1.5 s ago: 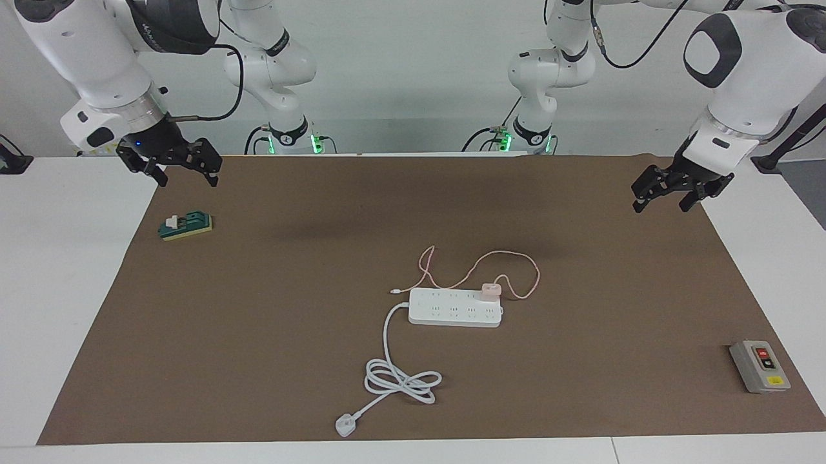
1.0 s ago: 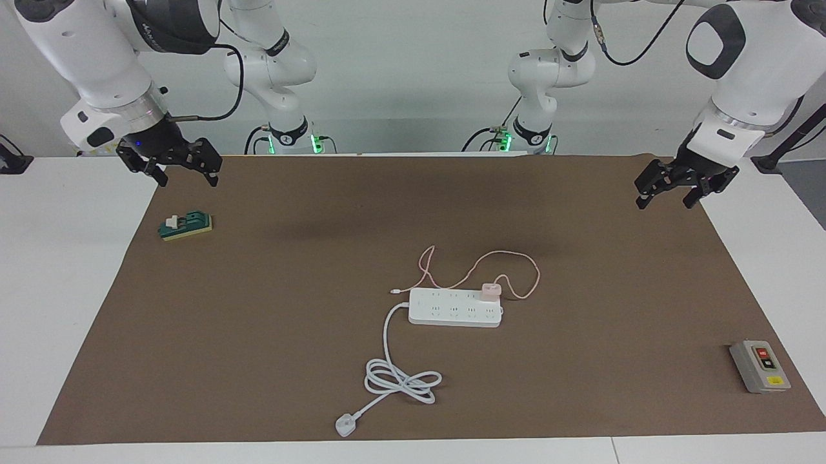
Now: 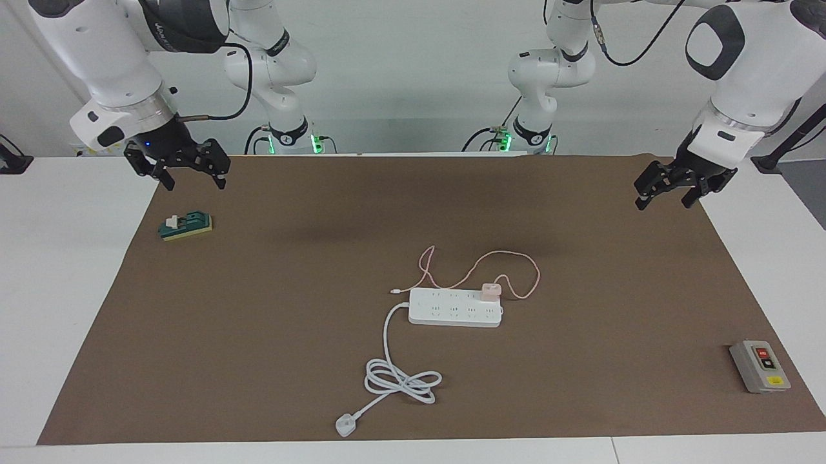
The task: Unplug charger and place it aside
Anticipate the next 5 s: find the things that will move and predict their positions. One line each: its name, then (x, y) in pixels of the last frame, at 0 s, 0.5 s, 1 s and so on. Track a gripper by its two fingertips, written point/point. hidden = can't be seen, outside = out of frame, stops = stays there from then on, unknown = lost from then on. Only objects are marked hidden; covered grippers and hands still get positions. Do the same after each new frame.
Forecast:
robot's left gripper: (642, 206)/(685, 203) (639, 205)/(681, 202) (641, 208)/(678, 199) (631, 213)/(662, 197) (626, 227)/(638, 199) (598, 242)/(605, 209) (571, 270)/(567, 234) (528, 294)/(523, 258) (504, 300)/(499, 265) (493, 304)/(489, 270) (496, 306)/(492, 272)
robot's right gripper: (173, 187)/(220, 185) (197, 184)/(237, 190) (280, 177)/(300, 201) (338, 211)/(343, 244) (369, 226)/(367, 260) (388, 248)/(384, 283) (396, 263)/(393, 296) (414, 273)/(411, 306) (422, 278)/(421, 310) (421, 283)/(422, 314) (421, 289)/(422, 319)

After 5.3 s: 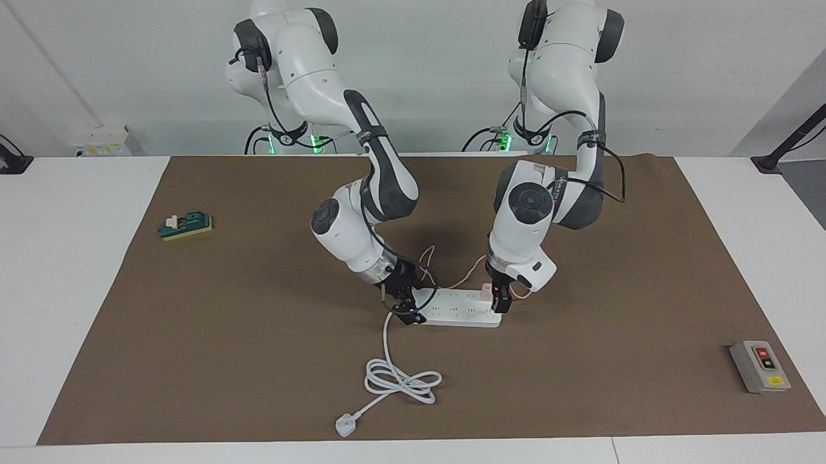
robot's left gripper: (496, 307)/(492, 274) (496, 308)/(492, 278) (495, 309)/(492, 279) (495, 310)/(491, 279) (495, 310)/(491, 279) (495, 310)/(491, 278) (495, 311)/(491, 279) (494, 311)/(491, 282) (493, 308)/(490, 285) stops

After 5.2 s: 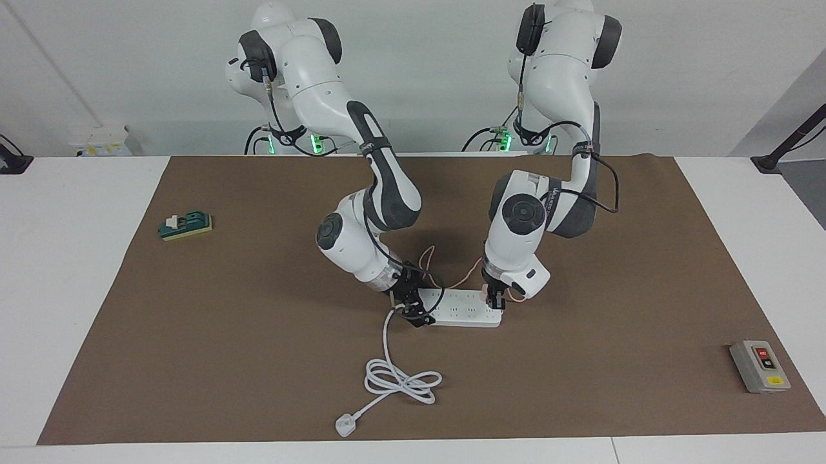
pink charger with cable: (490, 291) (503, 262) (507, 253) (546, 253) (634, 247) (666, 243) (639, 240) (614, 238) (598, 237) (594, 238) (589, 246)
robot's left gripper: (491, 302)/(490, 291) (503, 276)/(503, 265) (510, 262)/(511, 250) (538, 266)/(545, 257) (631, 249)/(641, 243) (661, 244)/(671, 245) (637, 239)/(645, 245) (600, 236)/(605, 243) (590, 235)/(594, 241) (587, 238)/(592, 243) (589, 231)/(603, 247)
robot's right gripper: (428, 291)/(432, 321) (428, 291)/(432, 321) (427, 292)/(432, 322) (426, 291)/(432, 321) (396, 285)/(408, 313) (332, 250)/(352, 274) (232, 242)/(259, 261) (211, 220)/(252, 227) (230, 188)/(272, 194) (210, 193)/(253, 193) (208, 195)/(253, 194)

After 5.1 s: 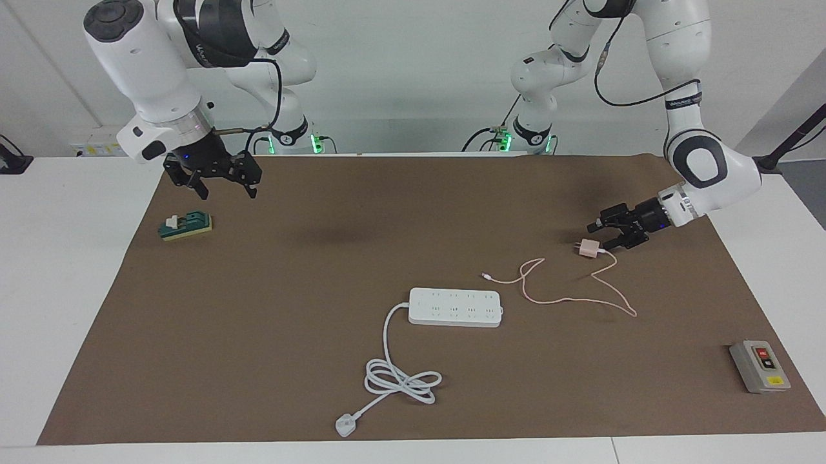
robot's left gripper: (590, 231)/(604, 247) (639, 203)/(659, 216) (664, 186)/(691, 184) (647, 208)/(684, 199) (651, 212)/(689, 200) (651, 213)/(688, 200) (643, 205)/(679, 193) (629, 196)/(667, 185) (623, 187)/(665, 183) stops
robot's right gripper: (208, 195)/(252, 194) (190, 197)/(234, 197) (199, 197)/(244, 196) (171, 193)/(217, 195) (161, 194)/(207, 195) stops

